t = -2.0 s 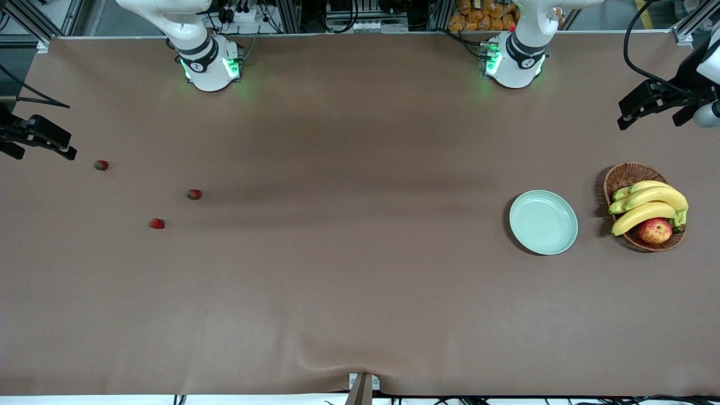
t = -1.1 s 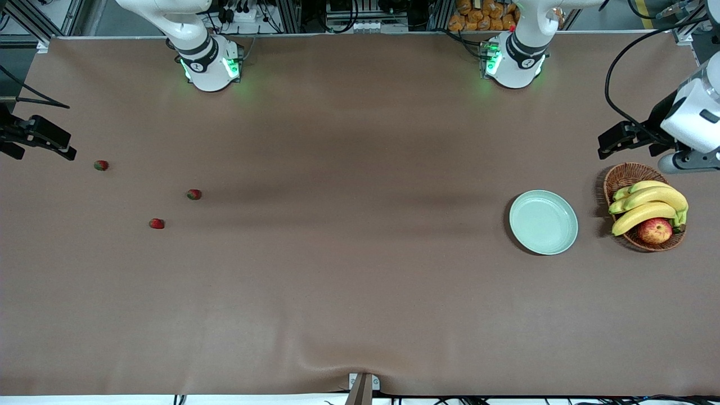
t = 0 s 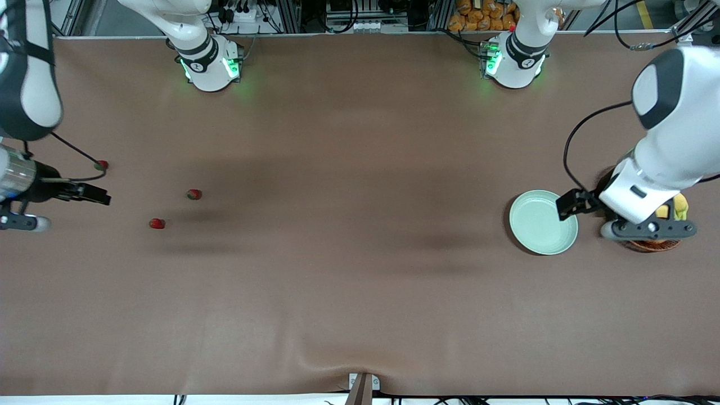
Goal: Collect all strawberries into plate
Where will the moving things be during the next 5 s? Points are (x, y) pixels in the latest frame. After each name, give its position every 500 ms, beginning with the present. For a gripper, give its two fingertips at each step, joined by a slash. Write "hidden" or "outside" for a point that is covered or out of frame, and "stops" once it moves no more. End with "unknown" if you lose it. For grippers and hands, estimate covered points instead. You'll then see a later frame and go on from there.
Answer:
red strawberry: (156, 224) (156, 224) (156, 224) (156, 224) (158, 224) (162, 225) (166, 232) (210, 237) (279, 236) (336, 227) (392, 212)
robot's left gripper: (562, 217)/(605, 217) (550, 232)/(591, 232) (551, 233)/(592, 233) (553, 233)/(595, 234) (549, 232)/(590, 234) (556, 224)/(599, 225) (560, 215)/(603, 216) (552, 214)/(595, 215) (538, 216)/(580, 218) (503, 220)/(541, 225) (493, 222)/(529, 226)
robot's right gripper: (70, 197)/(107, 200) (111, 207)/(143, 210) (124, 220)/(152, 222) (133, 223)/(157, 224) (142, 221)/(162, 222) (154, 221)/(164, 222) (155, 227)/(165, 227) (206, 237)/(216, 239) (279, 233)/(287, 238) (337, 228)/(344, 234) (390, 207)/(396, 214)

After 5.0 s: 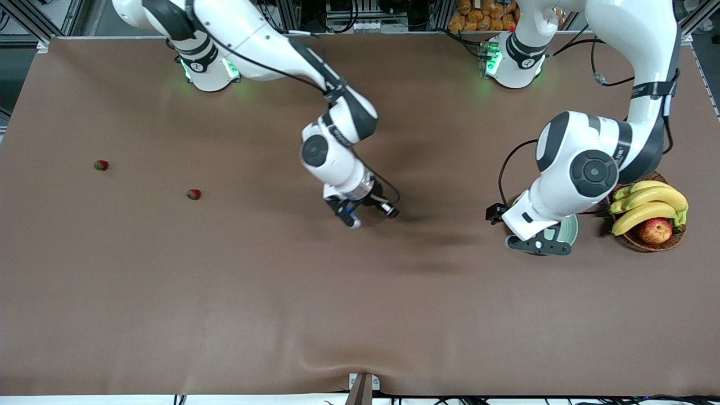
red strawberry: (393, 211) (412, 202) (421, 200) (432, 197) hidden hidden hidden hidden hidden hidden (554, 234)
robot's left gripper: (493, 222)/(529, 226) (481, 214)/(514, 218) (476, 213)/(510, 215) (456, 204)/(487, 205) (424, 192)/(452, 183) (424, 198)/(450, 187) (425, 201)/(445, 190) (428, 200)/(440, 193) (429, 205)/(438, 201) (471, 222)/(480, 216) (543, 236)/(552, 231)
robot's right gripper: (390, 207)/(397, 213) (409, 194)/(417, 202) (394, 198)/(411, 216) (346, 217)/(366, 237) (256, 224)/(280, 244) (200, 215)/(227, 234) (135, 193)/(165, 210) (109, 192)/(139, 205) (146, 202)/(173, 211) (165, 193)/(191, 200) (173, 193)/(198, 197)

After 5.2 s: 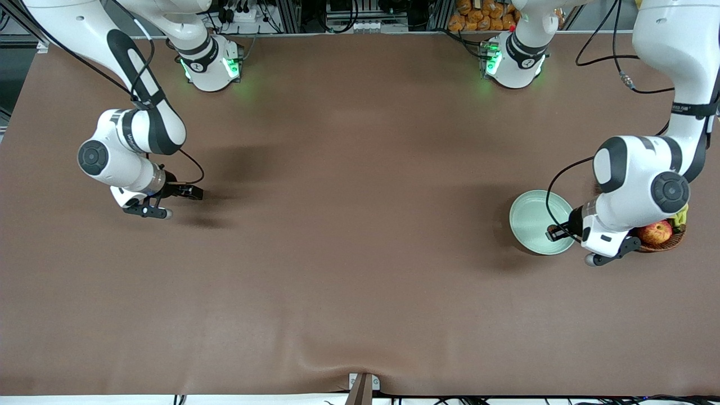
red strawberry: (193, 195) (193, 195) (193, 195) (196, 197) (229, 208) (298, 219) (366, 227) (397, 224) (416, 225) (416, 237) (416, 232)
robot's left gripper: (549, 237)/(558, 232) (548, 243)/(557, 239) (545, 238)/(555, 233) (549, 228)/(575, 217) (552, 209)/(585, 197) (539, 207)/(574, 197) (526, 207)/(560, 196) (506, 208)/(540, 196) (482, 209)/(514, 197) (467, 211)/(500, 200) (453, 213)/(486, 200)
robot's right gripper: (176, 193)/(199, 196) (179, 195)/(197, 197) (184, 197)/(193, 197) (189, 198)/(197, 200) (214, 211)/(222, 214) (296, 219)/(304, 224) (359, 227)/(364, 233) (393, 223)/(398, 229) (403, 211)/(414, 225) (389, 218)/(404, 239) (331, 230)/(350, 253)

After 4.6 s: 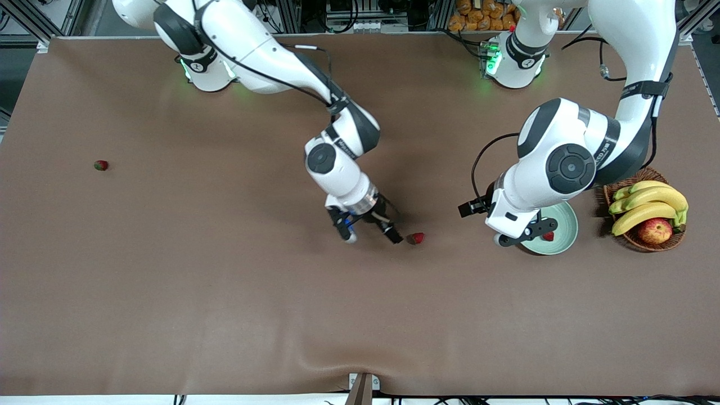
robot's left gripper: (467, 211)/(500, 200) (450, 213)/(482, 200) (413, 224)/(440, 206) (415, 243)/(432, 218) (422, 246)/(428, 218) (418, 243)/(420, 214) (415, 241)/(417, 213) (415, 235)/(416, 221) (434, 245)/(436, 235) (487, 243)/(491, 232) (534, 227)/(541, 220)
robot's right gripper: (384, 220)/(399, 241) (323, 229)/(343, 252) (233, 222)/(258, 243) (144, 200)/(173, 218) (89, 181)/(118, 192) (71, 173)/(97, 180) (70, 175)/(96, 178) (82, 171)/(106, 173) (86, 162)/(109, 164) (93, 161)/(110, 162) (100, 163)/(108, 163)

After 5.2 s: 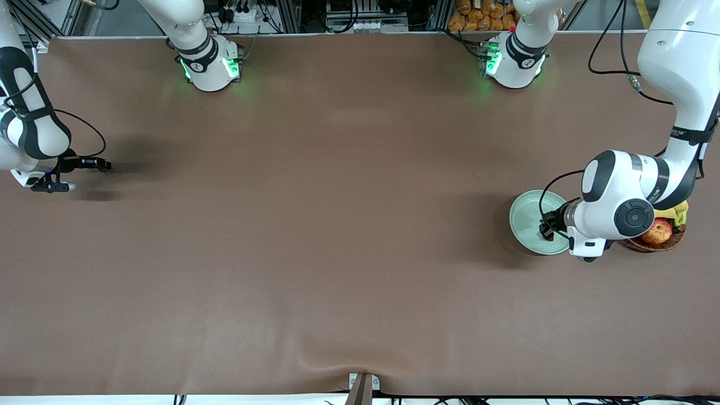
red strawberry: hidden (536, 216) (526, 202) (526, 202) (526, 202) (526, 202) hidden hidden hidden hidden (526, 202)
dark red strawberry with green top: (103, 166) (114, 197) (176, 221) (257, 228) (332, 224) (378, 217) (394, 214) (395, 213) (395, 213) (395, 213) hidden
robot's left gripper: (543, 222)/(551, 215) (537, 220)/(549, 209) (529, 235)/(553, 214) (516, 237)/(543, 217) (497, 236)/(523, 217) (487, 237)/(512, 217) (478, 235)/(504, 217) (466, 234)/(492, 214) (443, 237)/(467, 216) (421, 229)/(446, 210) (395, 218)/(425, 216)
robot's right gripper: (100, 165)/(108, 165) (110, 196)/(118, 195) (173, 218)/(181, 220) (256, 223)/(264, 228) (339, 218)/(346, 224) (378, 211)/(385, 217) (396, 206)/(404, 215) (386, 205)/(403, 223) (340, 210)/(359, 233) (263, 216)/(286, 237) (198, 210)/(223, 229)

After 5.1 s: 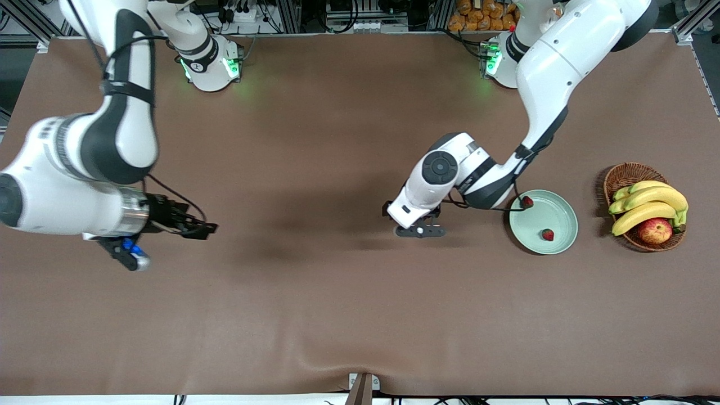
robot's left gripper: (391, 217)/(421, 218) (383, 212)/(411, 221) (383, 210)/(403, 218) (387, 212)/(398, 216) (393, 217)/(403, 220) (437, 220)/(449, 219) (510, 230)/(521, 226) (533, 227)/(543, 224) (534, 223)/(544, 220) (536, 232)/(565, 223) (549, 229)/(584, 216)
robot's right gripper: (187, 209)/(213, 227) (118, 201)/(147, 217) (58, 188)/(94, 198) (42, 165)/(82, 170) (63, 160)/(102, 163) (43, 159)/(85, 163) (32, 159)/(77, 163) (14, 156)/(62, 161) (22, 157)/(70, 161) stops

